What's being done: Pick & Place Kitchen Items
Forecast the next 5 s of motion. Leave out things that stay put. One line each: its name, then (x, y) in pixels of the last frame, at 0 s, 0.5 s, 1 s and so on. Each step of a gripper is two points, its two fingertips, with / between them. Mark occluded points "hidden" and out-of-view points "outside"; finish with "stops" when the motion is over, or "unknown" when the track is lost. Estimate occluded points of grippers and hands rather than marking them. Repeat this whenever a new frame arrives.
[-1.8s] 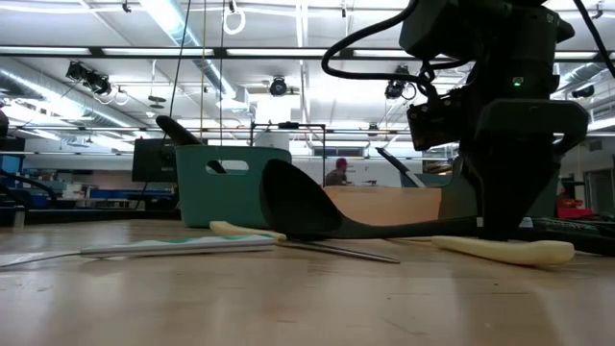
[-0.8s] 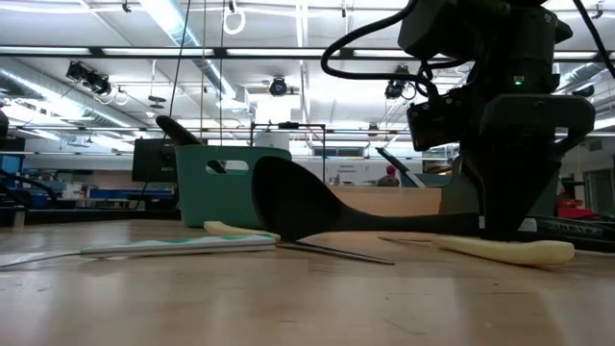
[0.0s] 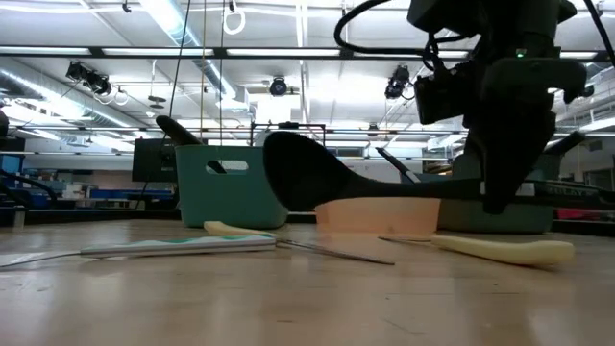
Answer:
black ladle: (432, 181) (421, 115) (385, 49) (372, 15) (375, 4) hidden hidden hidden hidden hidden hidden
robot's right gripper: (494, 211)/(492, 213) (455, 148)/(455, 152) (395, 67)/(396, 75) (362, 24)/(363, 33) outside/(356, 6) outside outside outside stops

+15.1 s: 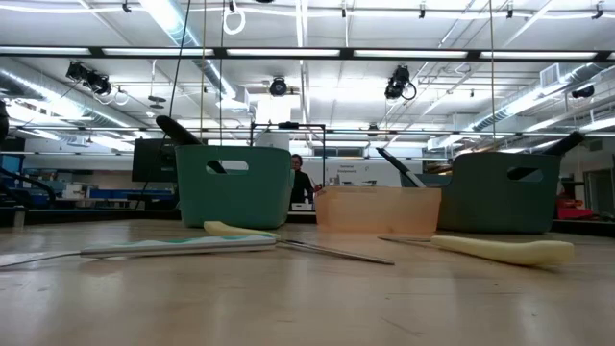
black ladle: hidden hidden hidden (214, 0) (217, 2) (190, 0) (179, 1) (212, 13) (234, 41) (246, 62) (246, 75)
robot's left gripper: outside outside outside outside outside outside outside outside (254, 36)/(252, 37) (262, 70)/(260, 72) (256, 82)/(254, 84)

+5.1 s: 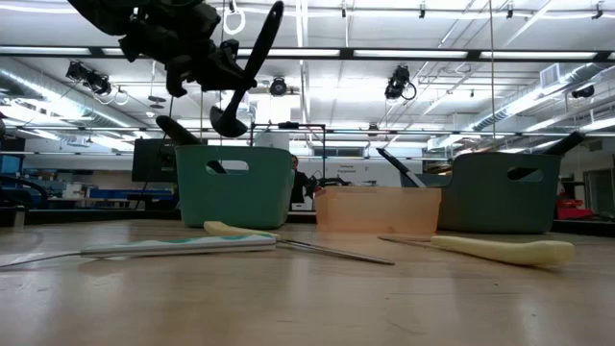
black ladle: (246, 77) (243, 101) (257, 124) (256, 123) (266, 101) (259, 104) (254, 106) (253, 108) (249, 118) (248, 124) (254, 153)
robot's left gripper: (255, 84)/(252, 85) (252, 105)/(250, 107) (265, 128)/(263, 129) (267, 126)/(265, 128) (279, 96)/(278, 97) (270, 103)/(269, 103) (266, 99)/(265, 99) (265, 102)/(264, 101) (258, 119)/(257, 119) stops

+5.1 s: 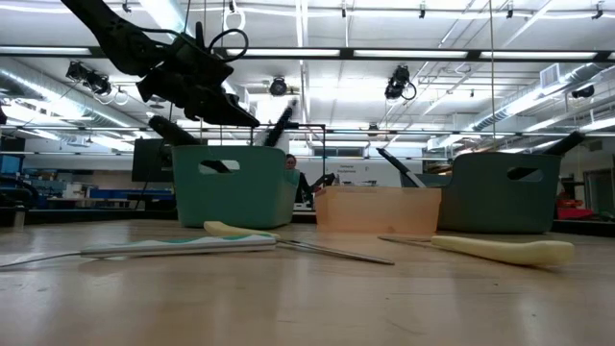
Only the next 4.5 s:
black ladle: (256, 161) (271, 184) stops
robot's left gripper: (258, 123)/(256, 123) (258, 123)/(256, 123) (261, 107)/(259, 106) (260, 64)/(258, 61) (254, 20)/(251, 14) outside outside outside outside outside

